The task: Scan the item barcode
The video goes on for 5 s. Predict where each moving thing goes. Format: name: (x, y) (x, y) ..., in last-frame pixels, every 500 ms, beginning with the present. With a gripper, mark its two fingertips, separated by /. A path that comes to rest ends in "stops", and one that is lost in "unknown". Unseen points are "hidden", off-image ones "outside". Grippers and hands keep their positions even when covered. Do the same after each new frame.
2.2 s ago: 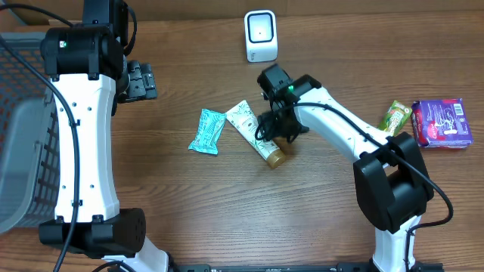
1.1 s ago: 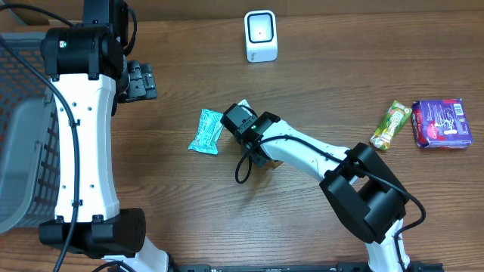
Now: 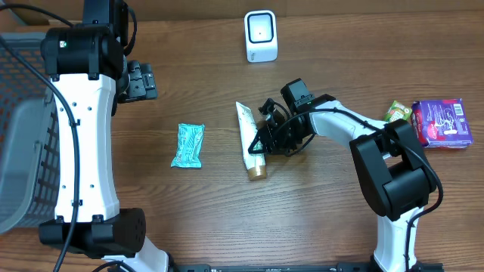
white tube with gold cap: (251, 141) (259, 136) (259, 136) (259, 136) (254, 139) (248, 142) (242, 146) (240, 147) (240, 147) (241, 147) (245, 145)
robot's right gripper: (250, 152)/(258, 152) (265, 137)/(277, 137) (269, 130)/(285, 124) (242, 145)/(265, 123) (254, 141)/(267, 129) (249, 147)/(255, 144) (251, 139)/(267, 134) (253, 126)/(270, 118) (226, 158)/(240, 143) (236, 158)/(247, 145) (246, 155)/(250, 150)

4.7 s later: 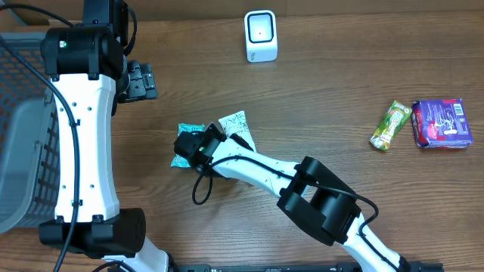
white tube with gold cap: (242, 147) (243, 145) (226, 147) (226, 153) (231, 149) (234, 144) (234, 144) (233, 144) (229, 146) stops
robot's right gripper: (240, 157)/(248, 147) (249, 153)/(251, 151) (223, 151)/(225, 150) (227, 157)/(231, 156) (232, 148)/(261, 143) (266, 141)/(298, 129) (241, 138)/(251, 134) (228, 150)/(228, 150) (234, 146)/(234, 146) (236, 142)/(240, 141) (216, 161)/(216, 161)

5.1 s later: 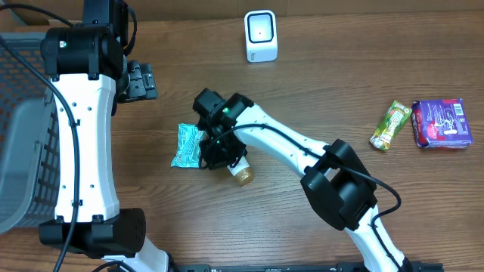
white tube with gold cap: (228, 147) (237, 143) (248, 120) (250, 115) (255, 121) (265, 132) (268, 134) (268, 134) (267, 134) (267, 135) (271, 140)
robot's right gripper: (214, 168)/(214, 168) (244, 166)/(244, 166) (287, 107)/(288, 107) (229, 94)/(244, 93) (211, 102)/(228, 101) (228, 136)/(247, 135) (238, 123)/(261, 121) (265, 135)/(286, 137) (260, 143)/(279, 149) (263, 143)/(264, 143) (271, 152)/(272, 152)

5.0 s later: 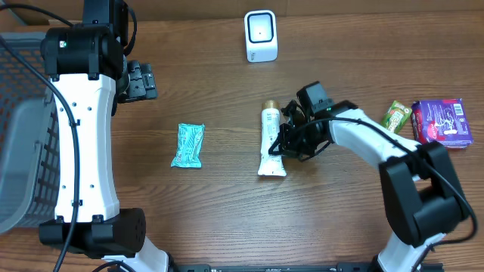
white tube with gold cap: (271, 140) (272, 102) (283, 93) hidden (285, 12) (281, 16) (282, 14) (281, 14) (306, 39) (338, 70) (363, 95)
robot's right gripper: (271, 152)/(272, 152) (267, 119)/(267, 119) (312, 56)/(313, 56) outside (299, 23)/(299, 23) (294, 23)/(294, 23) (297, 21)/(297, 21) (297, 19)/(297, 19) (271, 31)/(271, 31) (327, 67)/(327, 67) (361, 118)/(361, 118)

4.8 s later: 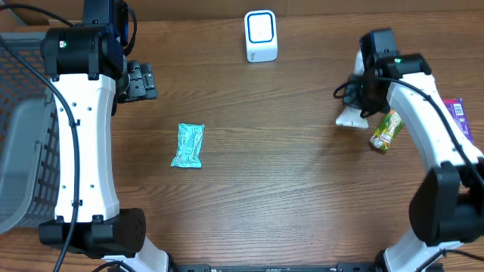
white tube with gold cap: (358, 89) (371, 104) (384, 118) stops
teal packet: (188, 146) (188, 146) (188, 146) (188, 146) (188, 146) (188, 146) (188, 146) (187, 147) (219, 140) (241, 136) (241, 138)
green snack pouch: (391, 125) (398, 128) (405, 130) stops
robot's right gripper: (357, 103)/(357, 103) (380, 126)/(393, 131) (354, 102)/(384, 113) (237, 102)/(264, 104) (196, 144)/(214, 144) (195, 148)/(203, 148) (192, 144)/(204, 143) (190, 143)/(194, 143) (222, 134)/(222, 134) (246, 132)/(264, 134) (241, 135)/(254, 136)

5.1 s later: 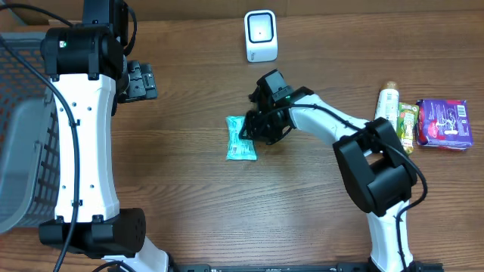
teal packet: (240, 138) (249, 116) (266, 86) (289, 58) (294, 51) hidden (264, 2) (266, 2) hidden hidden hidden
robot's right gripper: (242, 137)/(248, 137) (255, 124)/(255, 124) (272, 81)/(272, 81) (299, 60)/(299, 60) (315, 39)/(315, 39) outside (263, 8)/(263, 8) (265, 7)/(265, 7) (259, 6)/(259, 6) (245, 19)/(245, 19) (291, 23)/(291, 23)

